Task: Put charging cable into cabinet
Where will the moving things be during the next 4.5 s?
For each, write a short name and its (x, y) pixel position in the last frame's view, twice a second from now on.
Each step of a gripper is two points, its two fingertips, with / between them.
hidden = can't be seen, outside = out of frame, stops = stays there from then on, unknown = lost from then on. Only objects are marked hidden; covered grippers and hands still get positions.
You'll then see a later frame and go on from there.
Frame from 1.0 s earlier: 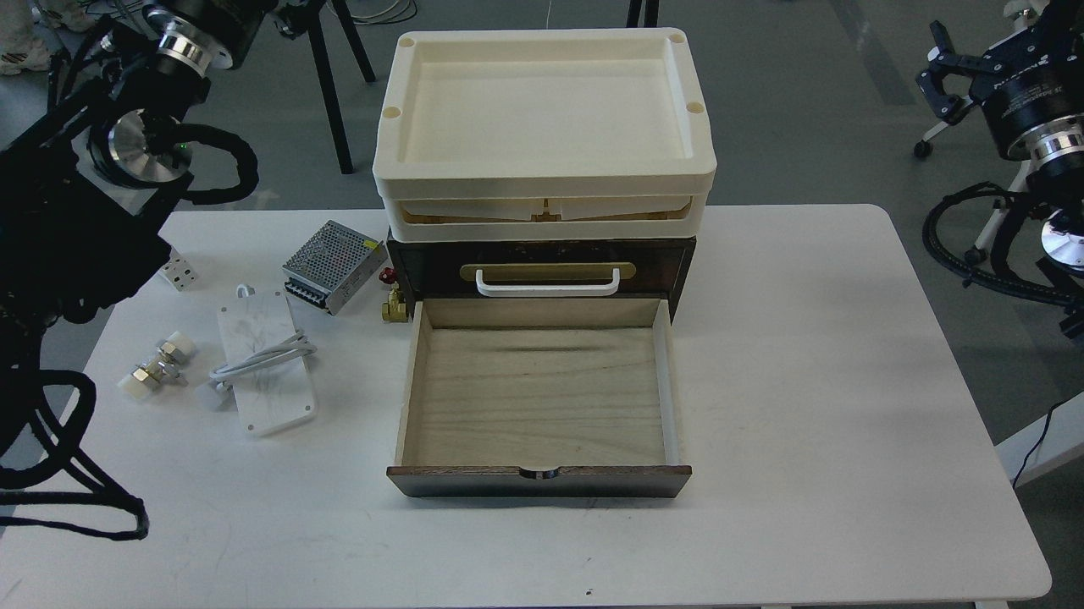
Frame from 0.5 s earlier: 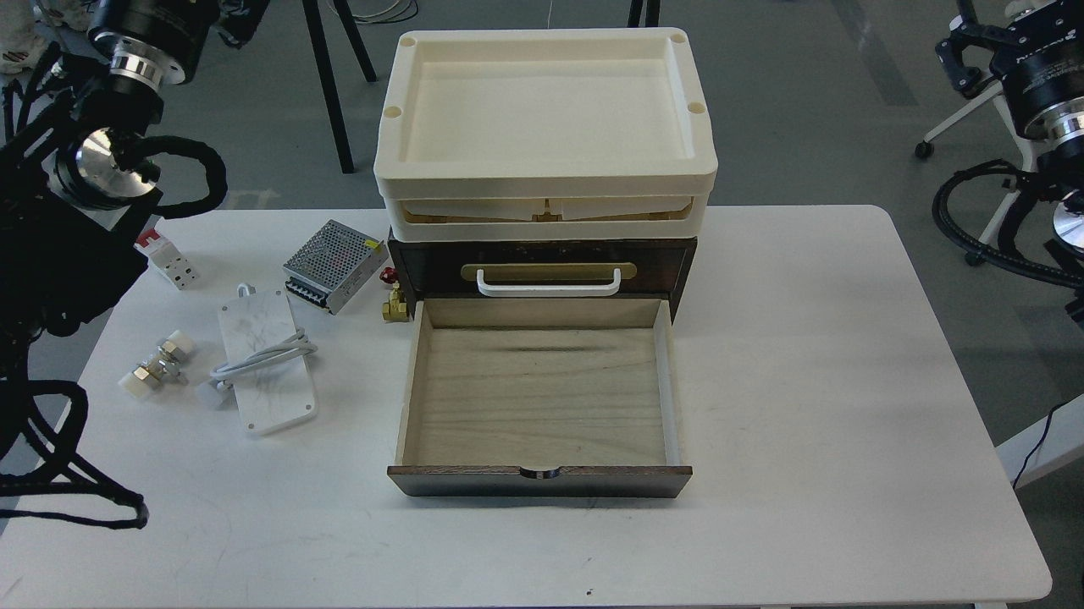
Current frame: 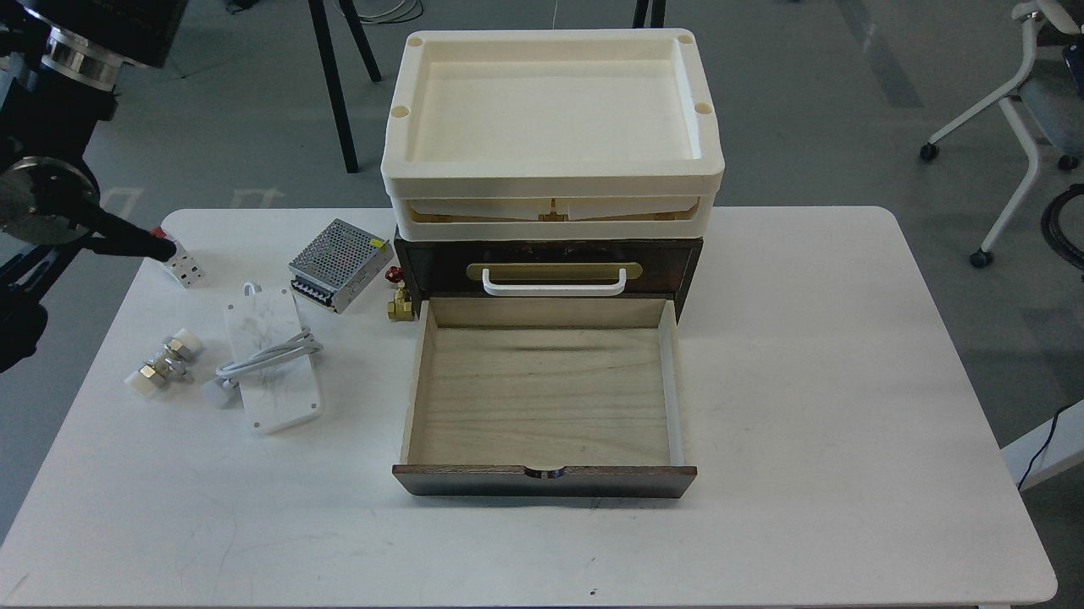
white power strip with coiled cable: (269, 359) (269, 359) (269, 359) (270, 358) (276, 355) (307, 338) (481, 372) (518, 372) (519, 387) (518, 398)
robot's left gripper: outside (290, 292)/(242, 249) (305, 392)/(274, 343) (273, 369)/(247, 335) (263, 374)/(263, 374) (281, 345)/(281, 345) (462, 384)/(462, 384) (495, 370)/(491, 369) (513, 358)/(478, 357) (406, 265)/(386, 299)

